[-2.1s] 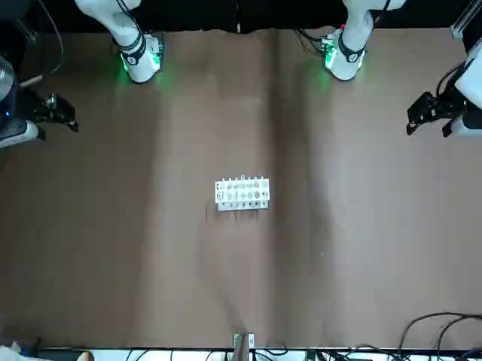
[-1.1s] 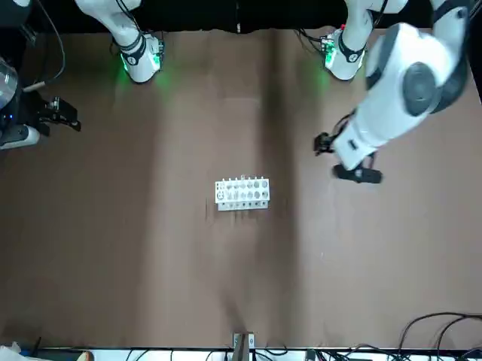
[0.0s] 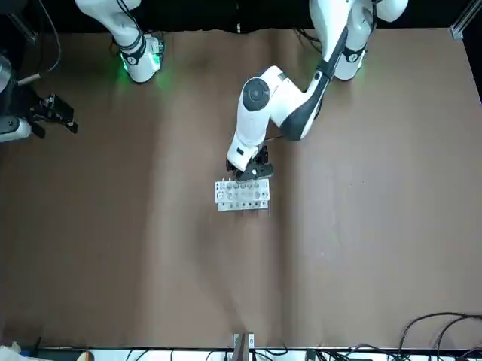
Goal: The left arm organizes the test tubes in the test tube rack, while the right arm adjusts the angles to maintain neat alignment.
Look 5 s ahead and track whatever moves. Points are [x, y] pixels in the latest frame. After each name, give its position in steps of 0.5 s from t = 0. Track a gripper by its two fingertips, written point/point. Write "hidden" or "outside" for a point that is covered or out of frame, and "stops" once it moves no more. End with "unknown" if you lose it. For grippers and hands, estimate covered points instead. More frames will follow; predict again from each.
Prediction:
left gripper: [75, 134]/[78, 128] [74, 137]/[76, 131] [73, 140]/[75, 134] [76, 142]/[78, 136] [83, 143]/[85, 137] [88, 141]/[90, 135] [92, 139]/[94, 133] [94, 139]/[96, 133] [95, 139]/[97, 133] [95, 139]/[97, 133] [89, 145]/[90, 139]
right gripper: [230, 174]/[236, 178] [233, 176]/[239, 180] [235, 178]/[242, 182] [237, 179]/[244, 183] [238, 179]/[244, 183] [238, 180]/[245, 183] [240, 181]/[244, 183] [240, 181]/[244, 183] [240, 181]/[244, 183] [239, 181]/[243, 182] [239, 176]/[243, 178]

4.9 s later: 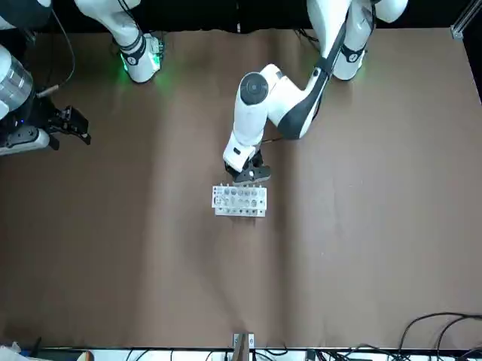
left gripper: [89, 145]/[90, 139] [87, 145]/[90, 139] [87, 145]/[89, 139] [87, 144]/[90, 138] [88, 144]/[90, 138] [89, 143]/[90, 137] [89, 143]/[91, 137] [90, 143]/[91, 137] [90, 142]/[92, 136] [97, 142]/[98, 136] [116, 142]/[118, 136]
right gripper: [238, 177]/[242, 178] [246, 173]/[250, 174] [246, 175]/[250, 177] [243, 179]/[246, 180] [240, 178]/[244, 180] [239, 179]/[242, 181] [238, 180]/[241, 182] [237, 182]/[241, 184] [236, 185]/[240, 186] [234, 186]/[239, 188] [231, 186]/[238, 189]

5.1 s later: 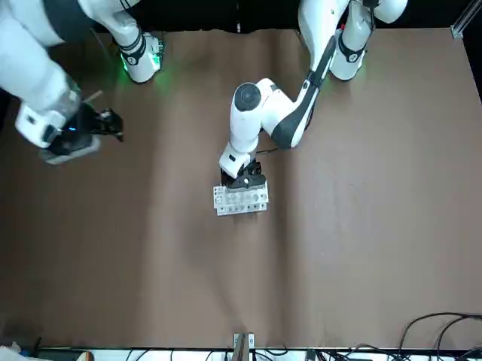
left gripper: [121, 142]/[123, 135] [182, 137]/[184, 130] [217, 149]/[222, 143] [235, 163]/[240, 158] [239, 169]/[245, 164] [245, 176]/[251, 171] [249, 183]/[256, 178] [248, 190]/[255, 185] [248, 196]/[255, 191] stops
right gripper: [230, 186]/[238, 189] [237, 195]/[242, 200] [276, 185]/[280, 191] [318, 168]/[321, 174] [352, 153]/[354, 159] [368, 138]/[370, 144] [382, 124]/[383, 131] stops

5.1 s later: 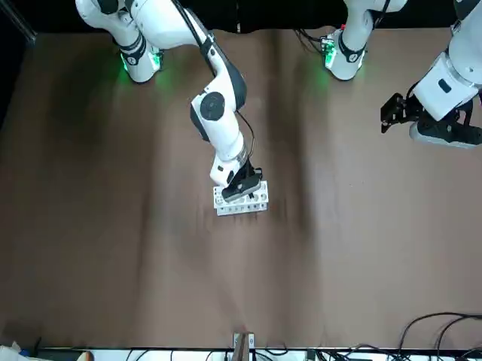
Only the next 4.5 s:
left gripper: [251, 198]/[255, 196] [250, 195]/[254, 192] [249, 192]/[253, 190] [246, 193]/[250, 191] [244, 195]/[249, 192] [231, 197]/[236, 192] [205, 197]/[210, 192] [176, 189]/[180, 183] [137, 161]/[141, 155] [99, 133]/[102, 127]

